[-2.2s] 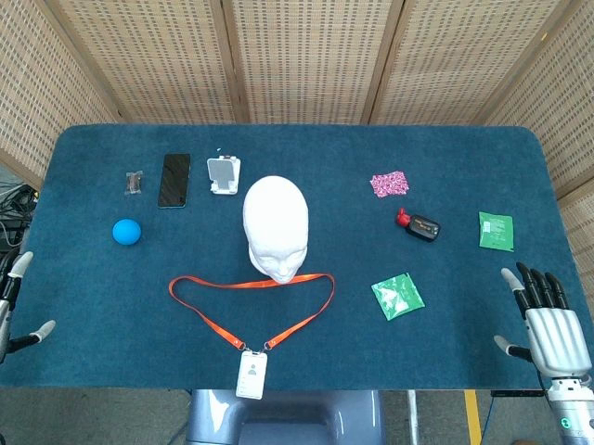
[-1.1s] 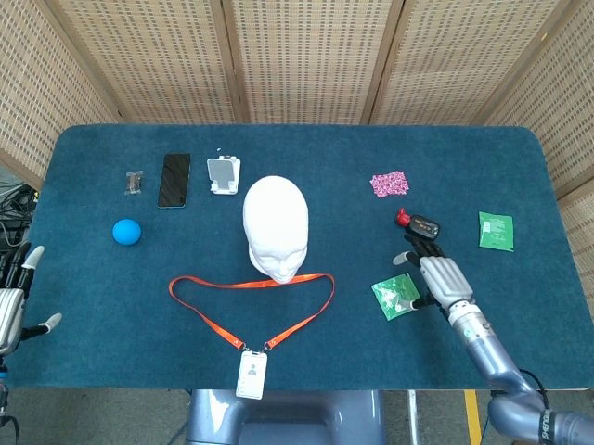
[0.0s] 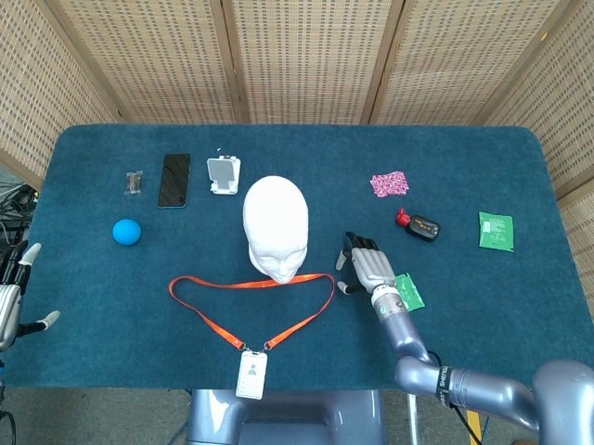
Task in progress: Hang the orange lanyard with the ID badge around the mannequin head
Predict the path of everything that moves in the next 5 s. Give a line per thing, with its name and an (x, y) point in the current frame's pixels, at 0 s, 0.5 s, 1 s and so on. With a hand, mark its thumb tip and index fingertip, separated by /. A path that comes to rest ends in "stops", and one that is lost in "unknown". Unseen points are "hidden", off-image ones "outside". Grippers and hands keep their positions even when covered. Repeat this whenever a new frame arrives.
left robot hand: (58, 312)/(40, 244) (58, 312)/(38, 244) (57, 312)/(37, 244) (56, 311)/(36, 244) (56, 311)/(36, 243) (69, 310)/(52, 242) (125, 297)/(122, 252) (178, 283)/(185, 263) (188, 281)/(194, 269) (196, 282)/(200, 275) (199, 283)/(201, 279)
right robot hand: (339, 283)/(338, 269) (328, 282)/(328, 268) (322, 279)/(323, 266) (320, 282)/(321, 270) (324, 280)/(325, 274) (327, 284)/(328, 280) (329, 289)/(330, 286) (330, 292)/(331, 288) (330, 293)/(332, 290) stops

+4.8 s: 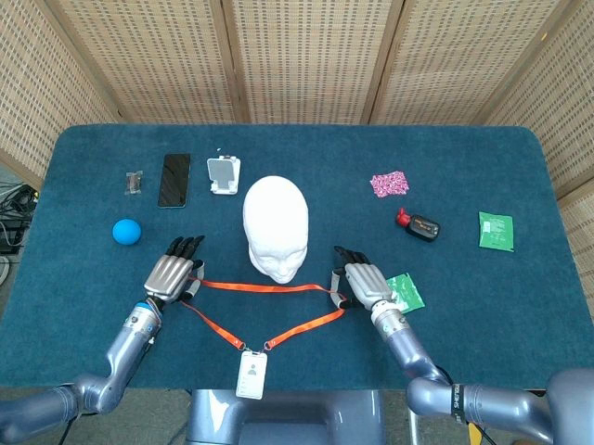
orange lanyard with ID badge: (259, 337) (261, 339) (259, 345) (259, 344) (267, 308) (276, 257) (277, 225) (280, 213) (286, 214) (302, 248) (302, 248)
left robot hand: (199, 282)/(201, 277) (199, 286)/(201, 281) (198, 293)/(201, 289) (199, 290)/(203, 286) (195, 256)/(199, 252) (197, 225)/(200, 222) (196, 189)/(199, 184) (204, 173)/(207, 170) (209, 174)/(213, 169) (213, 196)/(207, 126) (161, 211)/(148, 140)
right robot hand: (331, 295)/(333, 291) (330, 301)/(331, 298) (328, 327)/(328, 324) (328, 324)/(329, 321) (332, 271)/(332, 267) (343, 225)/(343, 221) (356, 176)/(357, 172) (356, 156)/(358, 151) (364, 156)/(366, 151) (365, 178)/(383, 118) (399, 197)/(411, 130)

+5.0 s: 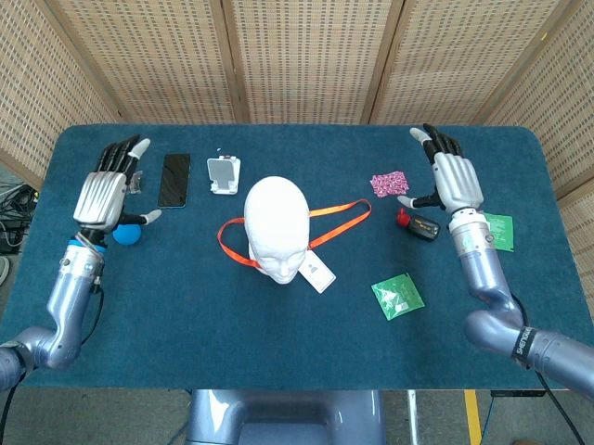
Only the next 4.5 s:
orange lanyard with ID badge: (302, 248) (302, 248) (302, 248) (302, 248) (302, 248) (303, 249) (299, 266) (294, 294) stops
left robot hand: (161, 211)/(148, 140) (93, 270)/(69, 200) (62, 302)/(32, 233) (62, 302)/(33, 233) (65, 302)/(38, 233) (67, 302)/(41, 233) (68, 302)/(42, 233) (69, 302)/(43, 233) (69, 302)/(43, 234) (71, 308)/(47, 238)
right robot hand: (399, 197)/(411, 130) (423, 261)/(415, 196) (405, 303)/(385, 253) (360, 302)/(337, 273) (340, 304)/(320, 278) (337, 309)/(317, 284) (334, 332)/(313, 311) (326, 367)/(303, 350) (321, 362)/(296, 343) (400, 307)/(372, 277)

